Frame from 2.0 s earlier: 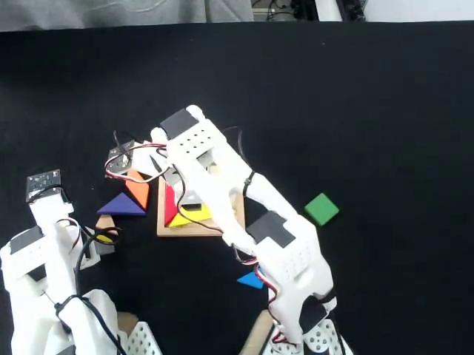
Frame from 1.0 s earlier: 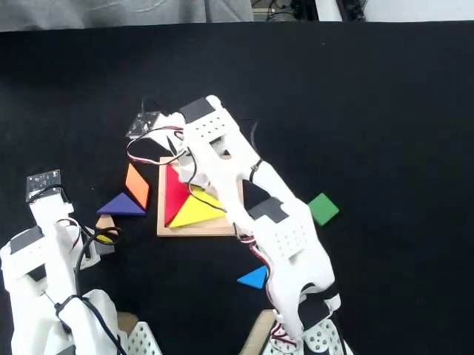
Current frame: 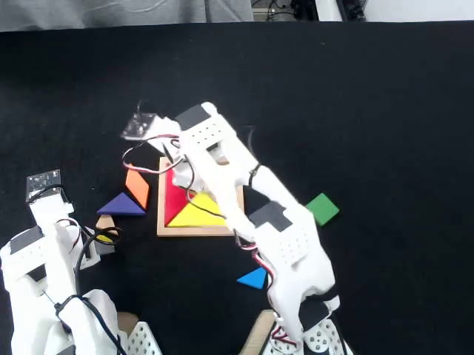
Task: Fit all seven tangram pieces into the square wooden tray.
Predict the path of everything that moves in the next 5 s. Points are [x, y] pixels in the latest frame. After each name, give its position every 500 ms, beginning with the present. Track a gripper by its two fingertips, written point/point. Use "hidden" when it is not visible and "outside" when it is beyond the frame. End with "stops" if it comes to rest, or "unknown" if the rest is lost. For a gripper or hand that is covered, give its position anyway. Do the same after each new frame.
left gripper: [111, 250]/[115, 246] [111, 250]/[115, 246] [111, 250]/[115, 246] [111, 250]/[115, 246] [110, 247]/[113, 242] [102, 231]/[106, 226] [102, 218]/[107, 214] [113, 210]/[118, 206] [113, 199]/[132, 193] [103, 188]/[143, 180] [105, 186]/[145, 178]
right gripper: [193, 194]/[198, 192] [212, 185]/[216, 183] [210, 209]/[214, 207] [243, 184]/[249, 182] [260, 217]/[265, 214] [259, 217]/[264, 214] [259, 216]/[265, 213] [262, 213]/[267, 211] stops

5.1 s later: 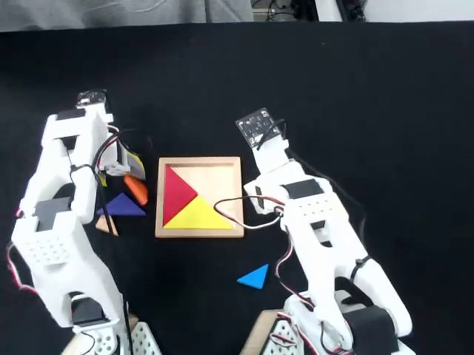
orange parallelogram: [135, 186] [136, 189] [138, 192] [146, 184] [156, 168] [150, 167] [147, 169] [145, 172] [142, 174] [135, 176] [128, 171]
left gripper: [106, 186]/[145, 177] [118, 186]/[161, 177] [116, 196]/[149, 188] [121, 204]/[143, 192] [133, 194]/[160, 178] [138, 182]/[165, 164] [139, 176]/[161, 162] [135, 178]/[156, 163] [127, 184]/[152, 164] [125, 187]/[150, 165] [120, 177]/[138, 162]

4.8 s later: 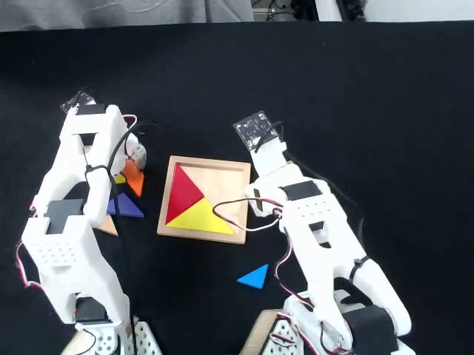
orange parallelogram: [133, 175] [122, 165] [132, 162] [131, 161] [132, 156] [133, 150] [134, 145] [133, 143] [132, 143] [135, 144] [152, 153]
left gripper: [125, 182]/[142, 167] [113, 169]/[131, 155] [124, 167]/[137, 172] [119, 164]/[131, 164] [116, 165]/[133, 157] [117, 164]/[138, 152] [120, 159]/[140, 146] [118, 153]/[138, 138] [117, 150]/[135, 134] [125, 151]/[139, 137] [145, 155]/[154, 146]

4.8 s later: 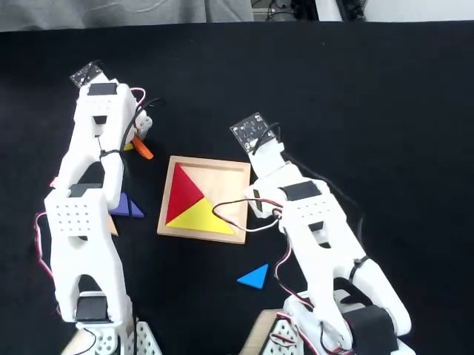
orange parallelogram: [140, 145] [169, 164] [198, 183] [222, 198] [224, 200] [227, 202] stops
left gripper: [133, 148]/[142, 138] [163, 165]/[173, 158] [193, 182]/[203, 178] [217, 196]/[228, 195] [218, 197]/[230, 196] [212, 196]/[230, 195] [185, 182]/[207, 180] [158, 168]/[184, 165] [127, 175]/[147, 171] [97, 206]/[101, 201] [94, 202]/[98, 198]
right gripper: [262, 214]/[267, 212] [283, 209]/[288, 207] [303, 203]/[309, 202] [320, 198]/[326, 198] [320, 198]/[326, 198] [319, 198]/[325, 198] [314, 198]/[320, 198] [309, 198]/[315, 198] [285, 195]/[291, 195] [239, 189]/[244, 187] [226, 189]/[231, 187]

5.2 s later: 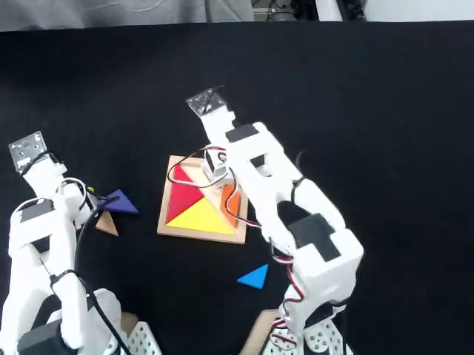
square wooden tray: [205, 199] [206, 200] [207, 200] [207, 200] [207, 200] [205, 200] [203, 197] [207, 189] stops
large yellow triangle: [201, 219] [202, 219] [202, 220] [202, 220] [202, 220] [202, 220] [203, 217] [206, 209] stops
left gripper: [93, 201]/[96, 197] [93, 201]/[96, 196] [93, 200]/[96, 196] [92, 200]/[96, 196] [92, 200]/[96, 196] [92, 200]/[96, 196] [92, 200]/[96, 196] [90, 200]/[97, 195] [82, 200]/[107, 192] [86, 203]/[117, 200] [93, 210]/[119, 219]
right gripper: [221, 189]/[226, 187] [223, 191]/[227, 188] [234, 189]/[239, 188] [247, 188]/[252, 186] [239, 187]/[245, 185] [238, 186]/[244, 184] [236, 179]/[241, 177] [248, 172]/[253, 171] [271, 166]/[276, 166] [285, 164]/[290, 164] [284, 164]/[289, 164]

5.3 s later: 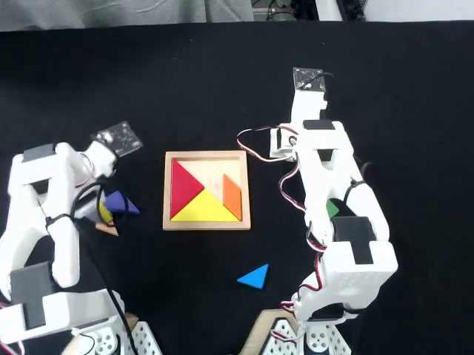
purple triangle: [116, 204] [103, 178] [100, 173] [100, 173] [100, 173] [100, 173] [100, 173] [100, 173] [100, 173] [100, 173] hidden
small tan triangle: [107, 223] [107, 223] [107, 223] [107, 223] [107, 223] [107, 223] [107, 223] [107, 223] [106, 221] [109, 215] [116, 209]
left gripper: [86, 212]/[110, 225] [84, 186]/[102, 192] [63, 213]/[93, 214] [73, 239]/[118, 223] [89, 242]/[134, 213] [93, 239]/[131, 212] [96, 237]/[127, 216] [96, 236]/[124, 217] [95, 232]/[118, 216] [99, 223]/[118, 211] [105, 214]/[124, 205]
right gripper: [284, 163]/[289, 163] [284, 163]/[289, 163] [280, 167]/[285, 166] [274, 170]/[279, 169] stops

